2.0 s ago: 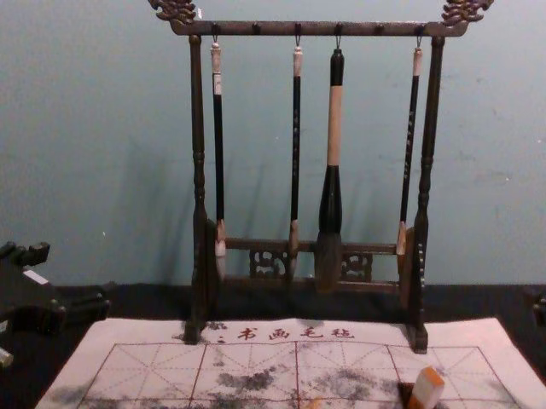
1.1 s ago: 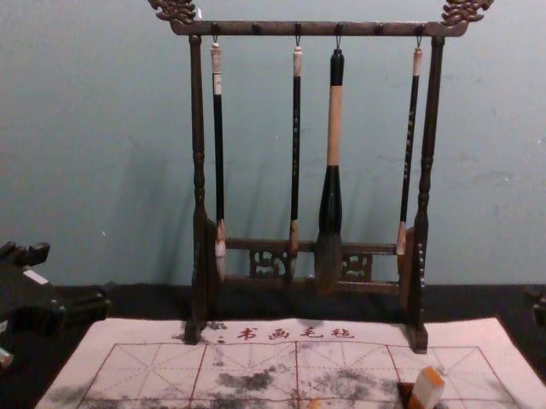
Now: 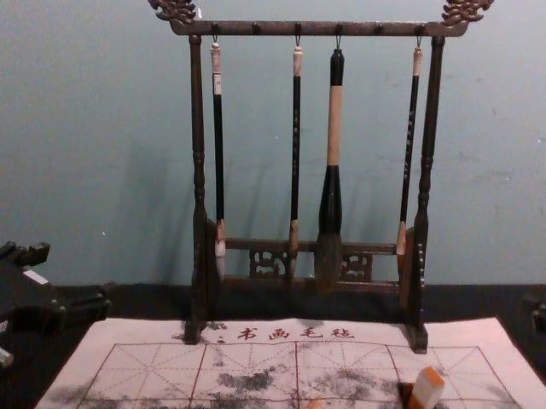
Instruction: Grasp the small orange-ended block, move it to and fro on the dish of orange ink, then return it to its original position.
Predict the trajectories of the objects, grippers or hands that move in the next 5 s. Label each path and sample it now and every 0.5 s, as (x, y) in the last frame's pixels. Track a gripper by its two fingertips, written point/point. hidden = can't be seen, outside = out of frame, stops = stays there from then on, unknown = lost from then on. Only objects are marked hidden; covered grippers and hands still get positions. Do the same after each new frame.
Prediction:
small orange-ended block: (424, 395) (424, 395) (424, 395) (424, 395) (424, 395) (424, 395) (424, 395) (425, 395) (425, 395) (414, 382) (395, 360)
robot's right gripper: (529, 301)/outside (521, 393)/outside outside/(514, 375) (407, 394)/(466, 352) (387, 391)/(448, 354) (386, 396)/(447, 358) (388, 394)/(443, 359) (402, 384)/(430, 367) (415, 379)/(424, 374) (420, 363)/(429, 358) (432, 307)/(441, 303)

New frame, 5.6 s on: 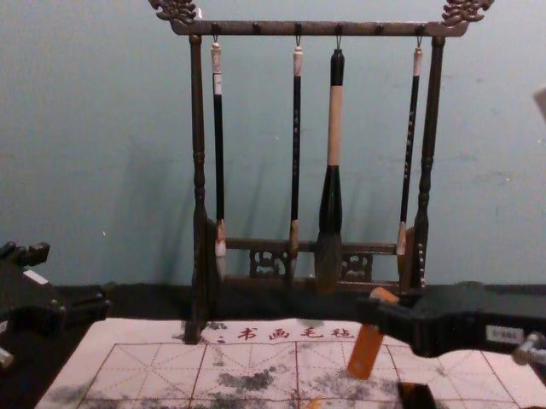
small orange-ended block: (371, 334) (339, 356) (307, 378) (299, 390) (300, 393) (307, 393) (319, 398) (322, 404) (306, 407) (284, 406) (276, 400)
robot's right gripper: (363, 306)/(370, 301) (314, 337)/(322, 330) (291, 356)/(299, 349) (286, 369)/(293, 362) (286, 375)/(294, 368) (295, 373)/(302, 366) (307, 379)/(314, 371) (312, 392)/(319, 384) (291, 400)/(299, 392) (268, 401)/(276, 392) (262, 385)/(270, 378)

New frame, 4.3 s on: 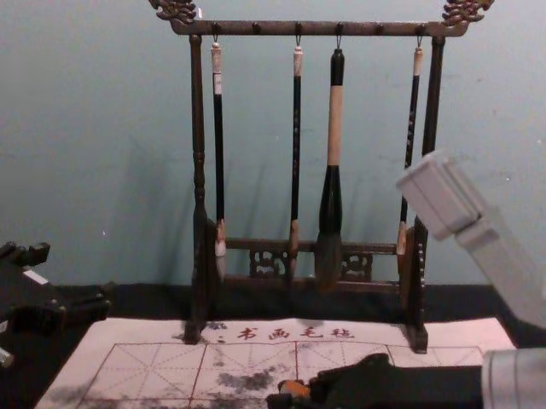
small orange-ended block: (291, 407) (274, 403) (279, 396) (292, 390) (309, 389) (323, 395) (325, 403) (309, 406) (291, 405) (284, 399) (291, 391)
robot's right gripper: (276, 402)/(284, 393) (260, 392)/(268, 384) (267, 378)/(275, 371) (283, 370)/(290, 363) (300, 368)/(307, 362) (314, 376)/(322, 369) (316, 386)/(323, 379) (298, 400)/(305, 392) (276, 400)/(284, 392) (269, 380)/(277, 373) (280, 369)/(288, 363)

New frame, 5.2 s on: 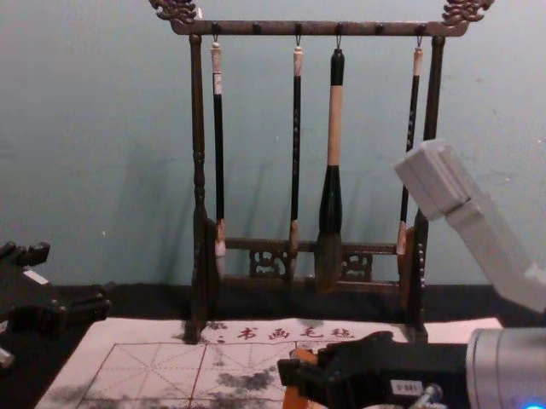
small orange-ended block: (297, 389) (315, 387) (331, 396) (321, 402) (311, 407) (293, 406) (281, 403) (290, 398) (299, 394) (305, 391) (313, 362)
robot's right gripper: (287, 367)/(295, 361) (304, 365)/(312, 359) (322, 377)/(329, 371) (321, 393)/(328, 386) (298, 402)/(306, 394) (279, 399)/(287, 392) (269, 389)/(277, 382) (279, 374)/(287, 368) (292, 370)/(300, 364) (294, 371)/(302, 365) (301, 350)/(309, 344)

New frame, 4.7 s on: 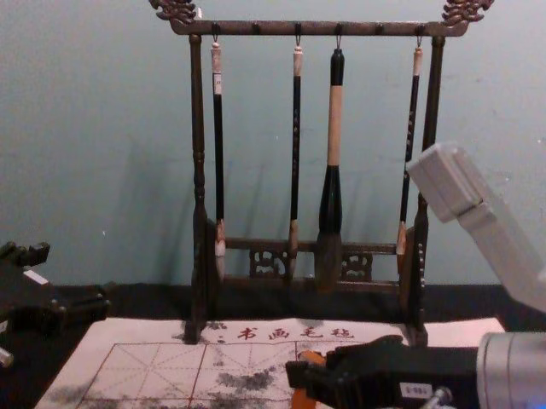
small orange-ended block: (305, 390) (318, 343) (391, 319) (450, 327) (445, 360) (437, 360) (432, 362) (433, 364) (429, 371) (426, 378) (425, 383)
robot's right gripper: (295, 369)/(303, 364) (310, 316)/(319, 311) (386, 241)/(394, 238) (443, 298)/(452, 295) (439, 329)/(447, 325) (430, 329)/(439, 326) (426, 331)/(435, 328) (426, 334)/(435, 331) (424, 339)/(433, 336) (417, 354)/(426, 351) (415, 369)/(424, 365)

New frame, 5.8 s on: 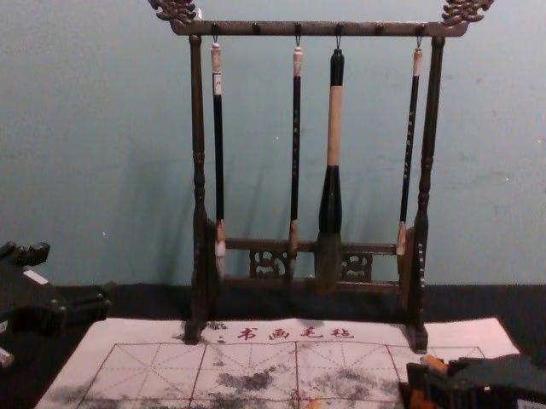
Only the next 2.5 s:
robot's right gripper: (415, 370)/(425, 366) (398, 376)/(435, 360) (387, 381)/(447, 356) (405, 290)/(468, 269) (461, 310)/(529, 281) (460, 348)/(526, 315)

